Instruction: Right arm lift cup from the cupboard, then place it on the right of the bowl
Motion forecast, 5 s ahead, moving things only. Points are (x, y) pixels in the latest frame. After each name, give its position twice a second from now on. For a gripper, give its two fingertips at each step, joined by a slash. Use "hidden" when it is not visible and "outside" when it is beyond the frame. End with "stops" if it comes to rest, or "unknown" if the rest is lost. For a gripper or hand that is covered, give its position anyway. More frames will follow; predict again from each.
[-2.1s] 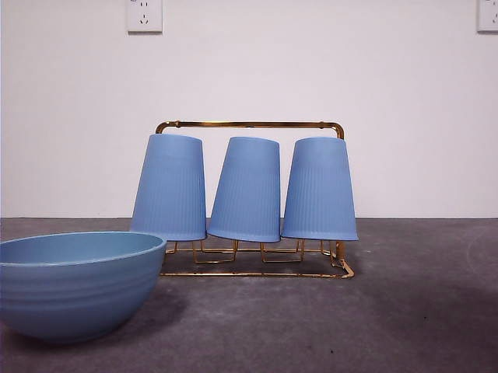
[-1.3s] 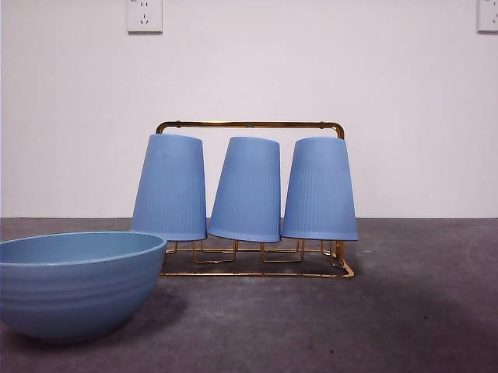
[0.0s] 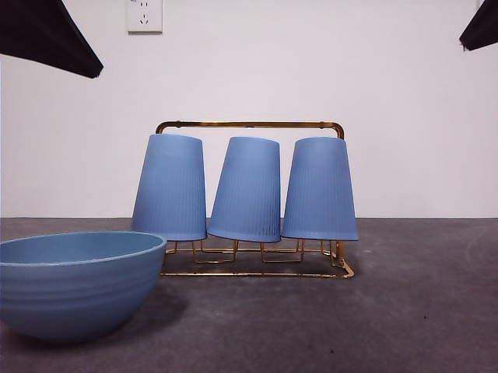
blue ribbed cup: (320, 190) (320, 190) (320, 190) (320, 190) (320, 190) (320, 190) (325, 185) (331, 145) (337, 89) (341, 89) (305, 111)
left gripper: (102, 68)/(97, 76) (110, 58)/(95, 86) (126, 31)/(88, 103) (133, 24)/(94, 103) (137, 19)/(98, 102) (141, 16)/(102, 100) (142, 16)/(103, 99) (143, 21)/(104, 104) (152, 41)/(108, 122) (176, 57)/(134, 145) (203, 37)/(180, 151)
right gripper: (460, 40)/(466, 49) (455, 40)/(463, 51) (429, 22)/(476, 87) (381, 53)/(446, 111) (315, 99)/(386, 123) (292, 145)/(356, 151) (296, 164)/(352, 163) (301, 125)/(354, 123) (311, 64)/(369, 66) (322, 50)/(387, 66) (307, 53)/(361, 112)

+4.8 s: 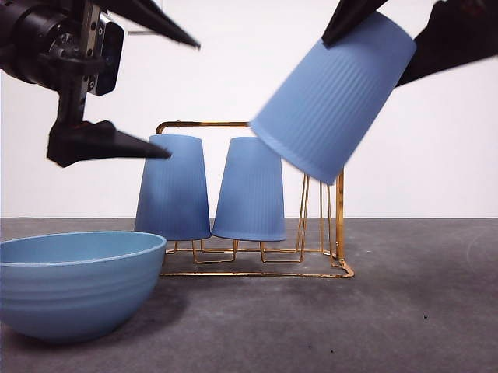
blue ribbed cup: (333, 99) (273, 118) (242, 107) (219, 116) (229, 116) (247, 132) (257, 185) (246, 243) (249, 247) stops
left gripper: (199, 47)/(171, 155) (211, 33)/(193, 144) (225, 41)/(209, 132) (239, 66)/(220, 129) (251, 71)/(227, 133) (282, 97)/(236, 152) (303, 170)/(239, 195) (283, 249)/(232, 238) (321, 270)/(236, 246) (336, 115)/(247, 130) outside
right gripper: (324, 44)/(389, 87) (284, 57)/(327, 133) (259, 49)/(293, 135) (255, 65)/(291, 163) (328, 59)/(378, 170) (432, 22)/(496, 124) outside outside outside outside outside

